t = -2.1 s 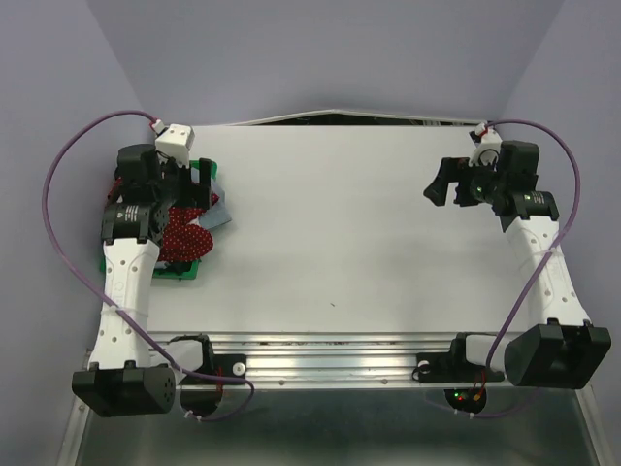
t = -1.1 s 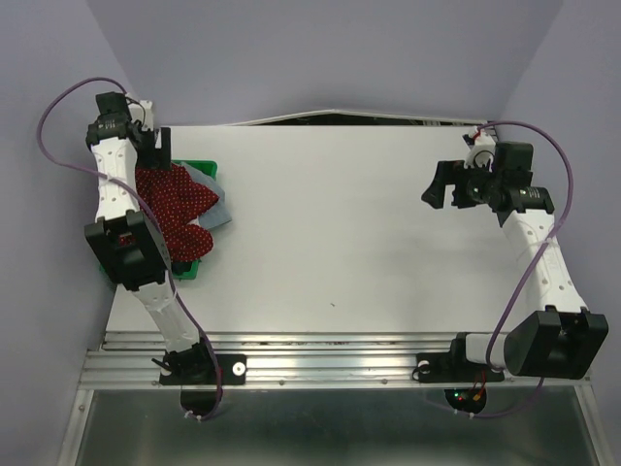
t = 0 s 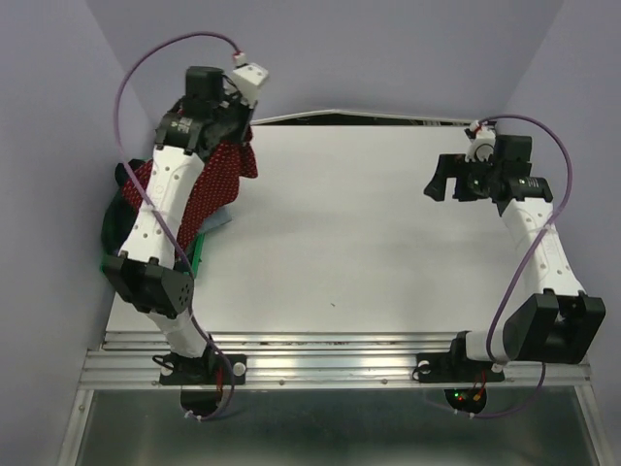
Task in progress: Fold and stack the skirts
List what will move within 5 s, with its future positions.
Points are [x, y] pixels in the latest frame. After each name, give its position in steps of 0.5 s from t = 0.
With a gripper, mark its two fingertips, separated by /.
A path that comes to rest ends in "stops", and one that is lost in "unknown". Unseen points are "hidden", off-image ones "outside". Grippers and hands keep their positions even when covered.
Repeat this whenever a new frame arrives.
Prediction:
red polka-dot skirt: [194, 184] [273, 229] [278, 233] [282, 234] [285, 236] [296, 232] [315, 226] [319, 230] [317, 233] [321, 219] [329, 184]
robot's left gripper: [246, 127]/[246, 127] [329, 259]/[329, 259] [345, 205]/[359, 233] [273, 172]/[295, 183] [272, 179]/[293, 189] [287, 189]/[287, 189] [293, 162]/[293, 162] [289, 210]/[289, 210] [287, 206]/[287, 206] [287, 196]/[287, 196] [274, 157]/[274, 157]
robot's right gripper: [426, 189]/[455, 188] [434, 196]/[461, 200] [415, 202]/[431, 206] [341, 203]/[353, 202] [329, 207]/[341, 207] [347, 205]/[347, 205] [396, 170]/[397, 170] [383, 180]/[398, 173] [367, 174]/[380, 171] [358, 192]/[359, 191] [377, 162]/[377, 162]

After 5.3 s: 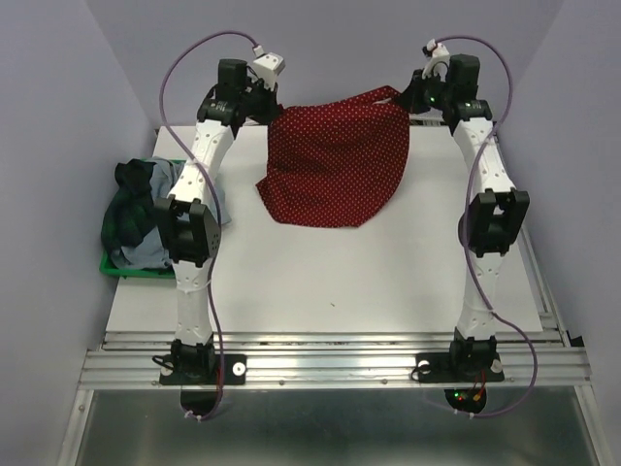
red polka-dot skirt: [335, 160] [329, 169] [319, 213] stops
robot's left gripper: [277, 111]/[277, 111] [263, 106]/[263, 106] [257, 224]/[267, 258] [256, 215]/[266, 226] [267, 245]/[275, 257] [269, 248]/[278, 264] [270, 248]/[278, 262] [273, 253]/[273, 253] [266, 236]/[266, 236] [260, 252]/[264, 264] [260, 230]/[267, 239]
robot's right gripper: [399, 99]/[399, 99] [410, 91]/[410, 91] [406, 248]/[419, 215] [370, 224]/[376, 213] [360, 263]/[366, 251] [363, 261]/[371, 247] [362, 277]/[371, 261] [372, 256]/[372, 255] [379, 226]/[379, 226] [383, 274]/[388, 250] [367, 250]/[373, 239]

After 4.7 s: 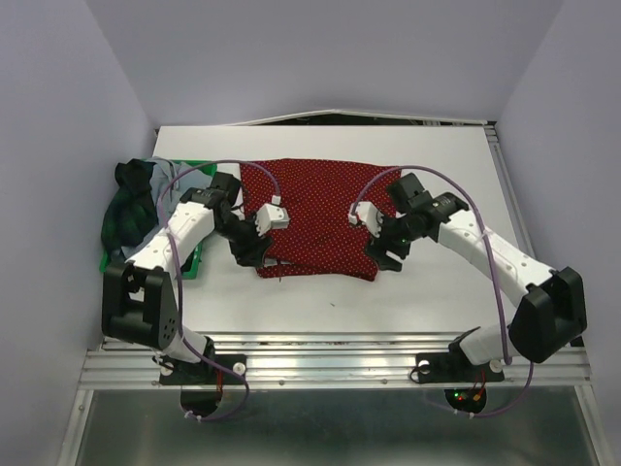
red polka-dot skirt: [318, 217] [318, 217] [325, 224] [338, 233] [336, 232] [329, 230] [318, 229] [320, 245] [323, 268] stops
robot's left gripper: [259, 251]/[263, 265] [264, 233]/[270, 240] [267, 261]/[272, 272] [252, 199]/[263, 206] [262, 211]/[269, 213] [280, 166]/[288, 169] [266, 155]/[278, 162] [272, 207]/[282, 213] [283, 211]/[291, 217] [292, 203]/[300, 211] [259, 188]/[270, 195]
robot's right gripper: [379, 268]/[384, 245] [368, 258]/[374, 249] [385, 272]/[391, 260] [381, 249]/[390, 234] [379, 233]/[387, 224] [357, 276]/[365, 265] [376, 222]/[386, 213] [391, 252]/[396, 246] [360, 263]/[363, 252] [367, 192]/[375, 181] [355, 182]/[360, 165]

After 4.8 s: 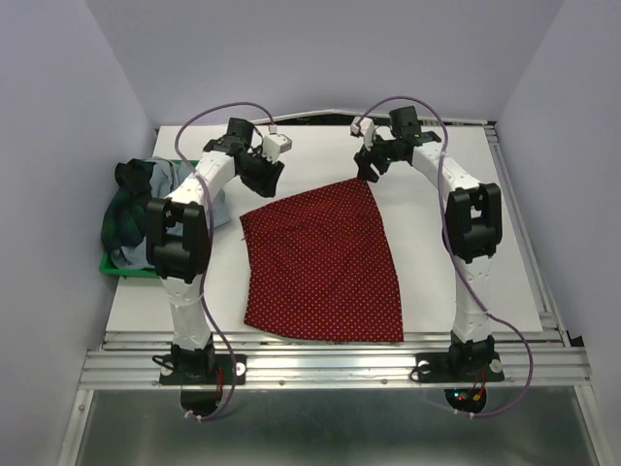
red polka-dot skirt: [323, 268] [323, 268] [324, 267] [325, 261] [323, 238] [322, 229] [323, 244] stops
robot's left gripper: [266, 187]/[276, 195] [256, 192]/[267, 199] [246, 198]/[256, 205] [249, 212]/[252, 214] [255, 181]/[255, 181] [255, 186]/[255, 186] [255, 236]/[255, 236] [260, 227]/[262, 230] [259, 237]/[263, 245] [254, 231]/[259, 245] [256, 232]/[259, 242]
robot's right gripper: [357, 177]/[365, 161] [353, 186]/[356, 173] [355, 183]/[355, 183] [355, 182]/[355, 182] [367, 146]/[367, 146] [381, 160]/[381, 160] [380, 240]/[380, 240] [377, 221]/[380, 209] [378, 254]/[379, 238] [378, 249]/[379, 234] [377, 243]/[378, 238]

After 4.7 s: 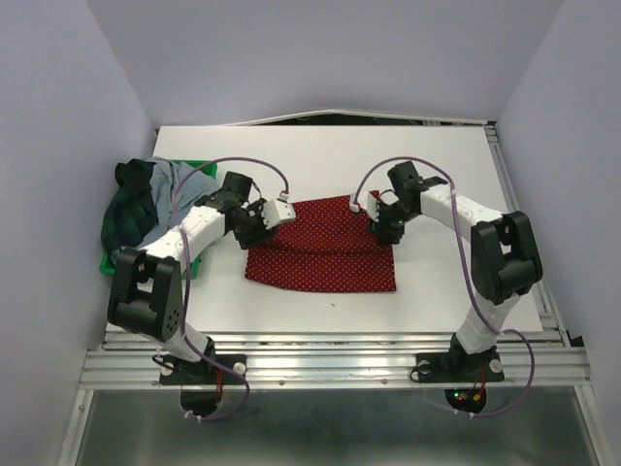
red polka-dot skirt: [323, 246] [323, 246] [323, 246] [323, 246] [323, 252] [325, 262] [326, 243] [325, 233] [328, 243] [330, 238] [334, 233]
robot's left gripper: [254, 228]/[259, 243] [256, 235]/[258, 242] [257, 238]/[258, 242] [259, 240]/[259, 240] [253, 232]/[253, 232] [263, 271]/[263, 271] [264, 234]/[264, 234] [255, 194]/[255, 194] [259, 265]/[259, 265] [261, 256]/[261, 256] [266, 256]/[266, 256]
robot's right gripper: [378, 244]/[379, 234] [378, 244]/[378, 241] [378, 250]/[378, 238] [378, 247]/[378, 247] [383, 237]/[383, 237] [386, 272]/[386, 272] [385, 239]/[385, 239] [388, 209]/[388, 209] [385, 266]/[385, 266] [386, 258]/[386, 258] [383, 221]/[396, 204]

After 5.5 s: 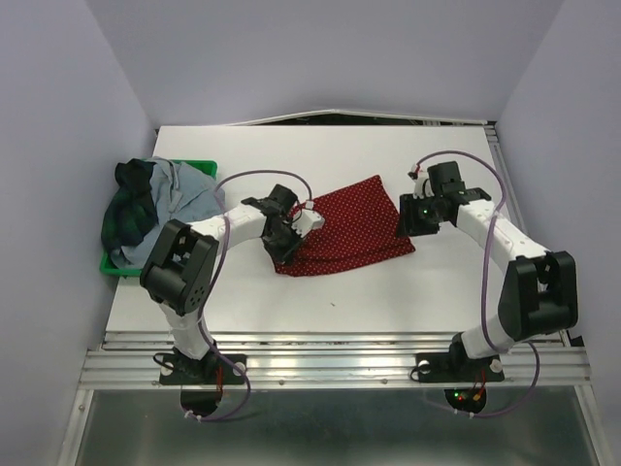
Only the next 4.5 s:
red polka-dot skirt: [345, 230] [337, 218] [326, 209] stops
robot's left gripper: [288, 265]/[288, 265] [301, 265]/[301, 265] [303, 265]/[303, 265] [316, 259]/[316, 259] [310, 253]/[310, 253] [317, 259]/[317, 259] [325, 267]/[325, 267] stops
robot's right gripper: [396, 235]/[408, 234] [388, 234]/[393, 235] [375, 199]/[388, 202] [346, 244]/[346, 244] [318, 255]/[318, 255] [316, 252]/[316, 252] [317, 252]/[317, 252] [340, 243]/[345, 246] [371, 186]/[378, 190] [367, 175]/[375, 178]

